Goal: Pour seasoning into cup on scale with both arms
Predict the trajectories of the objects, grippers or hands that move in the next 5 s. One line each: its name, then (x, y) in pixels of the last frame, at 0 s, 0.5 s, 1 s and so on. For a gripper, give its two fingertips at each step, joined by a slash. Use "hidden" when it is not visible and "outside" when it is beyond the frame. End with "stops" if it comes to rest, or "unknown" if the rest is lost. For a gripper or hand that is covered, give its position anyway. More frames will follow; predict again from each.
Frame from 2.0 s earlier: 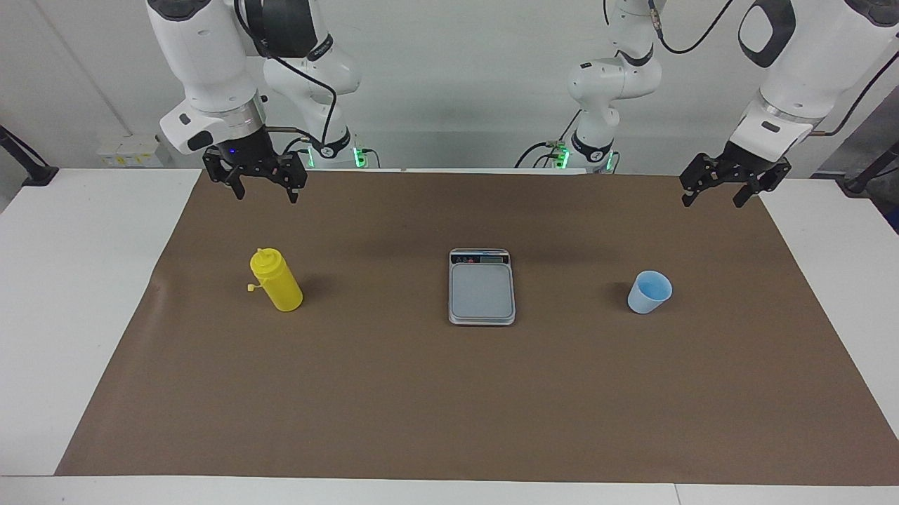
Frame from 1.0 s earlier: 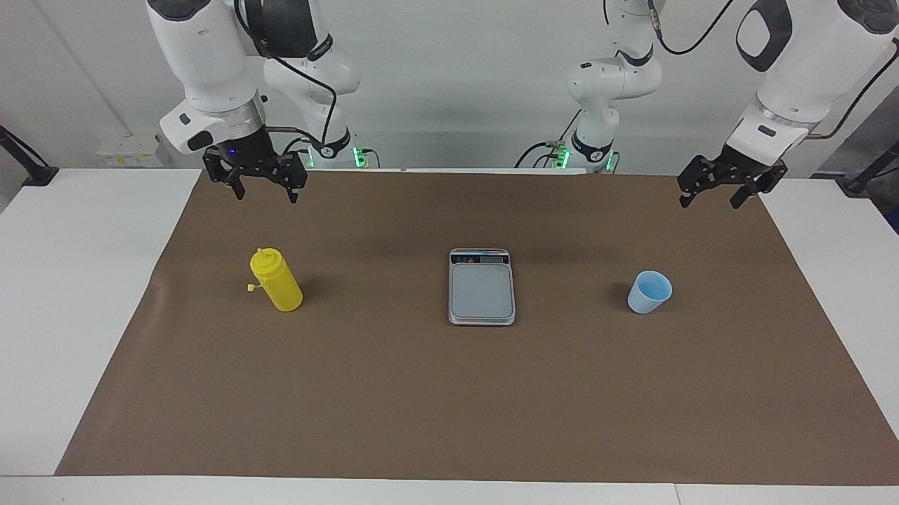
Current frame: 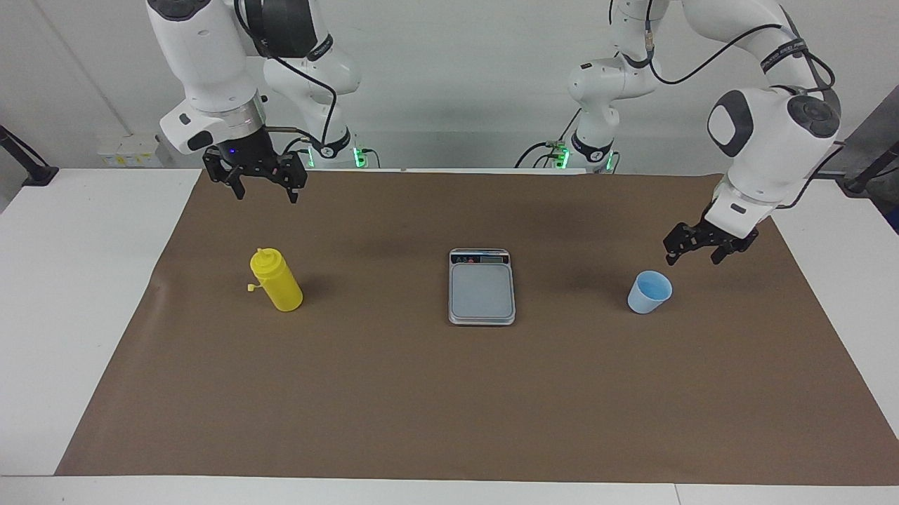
blue plastic cup: (649, 292) (649, 292) (649, 291) (648, 290) (645, 284) (639, 274) (563, 264) (513, 266) (486, 279) (485, 286) (485, 290)
robot's left gripper: (670, 268)/(710, 266) (660, 279)/(695, 274) (651, 287)/(684, 281) (650, 291)/(669, 287) (661, 290)/(662, 290) (655, 278)/(657, 278) (576, 268)/(578, 268) (524, 268)/(525, 267) (499, 282)/(500, 282) (497, 291)/(498, 291) (496, 293)/(499, 293)

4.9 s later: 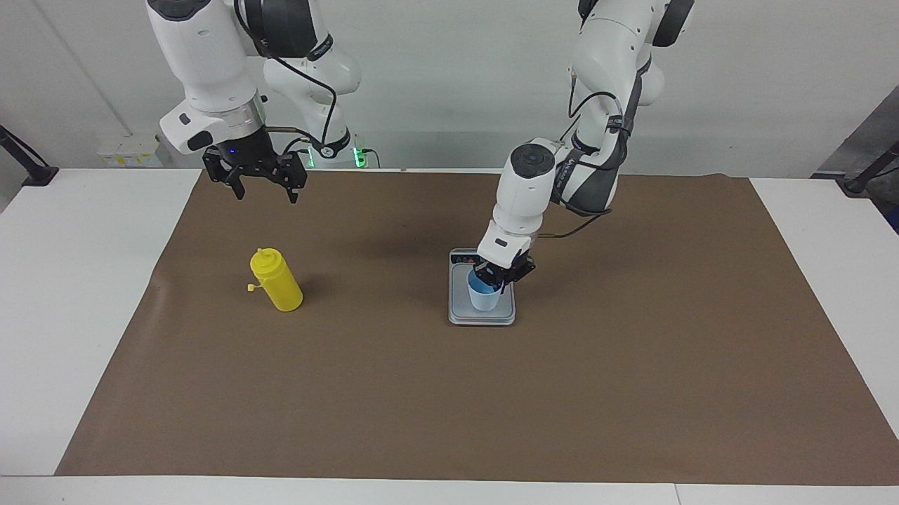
yellow squeeze bottle: (277, 279) (277, 279) (277, 279) (277, 279) (277, 279) (277, 279) (277, 279) (277, 279) (276, 280) (284, 281) (309, 281)
robot's left gripper: (497, 293)/(498, 293) (489, 295)/(509, 291) (538, 279)/(579, 272) (613, 253)/(658, 250) (665, 224)/(714, 225) (678, 220)/(728, 220) (681, 216)/(732, 217) (680, 215)/(730, 216) (680, 214)/(730, 215) (680, 210)/(730, 211) (683, 205)/(733, 206)
robot's right gripper: (241, 196)/(290, 200) (225, 195)/(273, 201) (223, 203)/(267, 215) (210, 251)/(238, 274) (222, 277)/(240, 305) (239, 282)/(252, 314) (256, 275)/(267, 307) (274, 268)/(282, 300) (283, 271)/(287, 294) (293, 273)/(293, 294) (334, 284)/(331, 305)

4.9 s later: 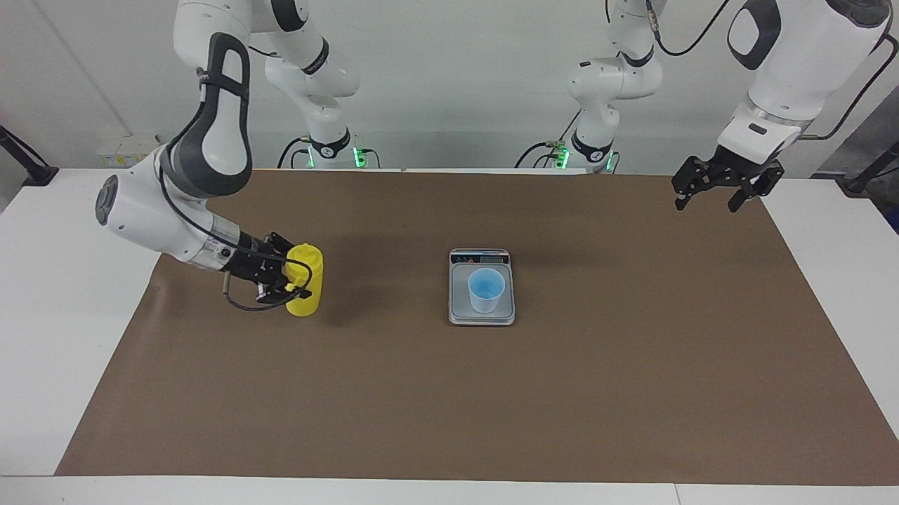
yellow squeeze bottle: (303, 279) (331, 290) (367, 308) (406, 319) (436, 327) (443, 327) (452, 326) (460, 323) (449, 331) (444, 323) (439, 315)
robot's right gripper: (326, 281)/(323, 303) (357, 295)/(357, 315) (380, 311)/(389, 327) (415, 309)/(431, 322) (429, 325)/(448, 335) (442, 324)/(464, 331) (444, 327)/(469, 332) (452, 324)/(478, 328) (451, 329)/(476, 332) (434, 324)/(448, 330) (445, 314)/(444, 326)

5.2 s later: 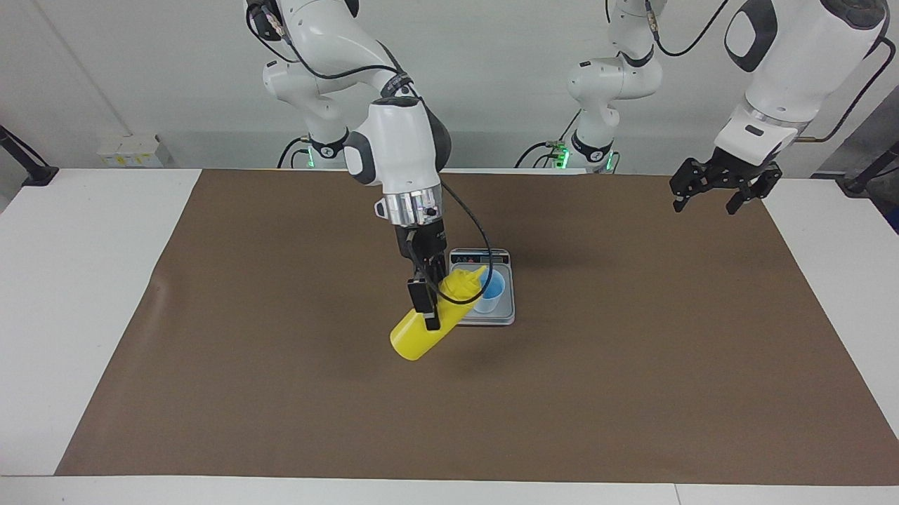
yellow squeeze bottle: (437, 314) (401, 321) (358, 305) (321, 291) (301, 278) (299, 275) (291, 275) stops
robot's right gripper: (438, 316)/(432, 329) (410, 319)/(397, 338) (367, 301)/(358, 322) (317, 281)/(313, 301) (310, 272)/(306, 292) (301, 262)/(297, 294) (268, 254)/(274, 283) (235, 253)/(247, 279) (223, 234)/(244, 255) (256, 228)/(291, 240) (294, 220)/(337, 224)

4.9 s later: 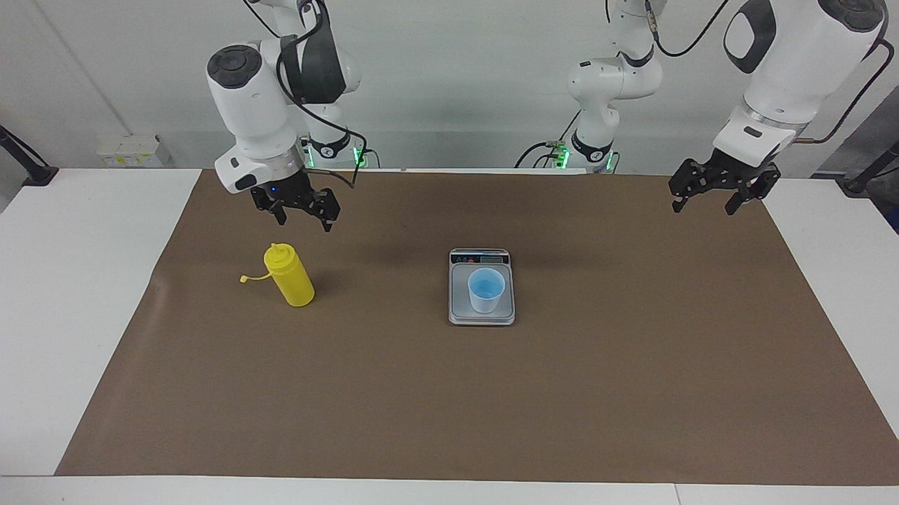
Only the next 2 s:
robot's right gripper: (289, 221)/(332, 227) (277, 219)/(323, 219) (231, 214)/(283, 214) (232, 221)/(284, 221) (236, 221)/(287, 220)

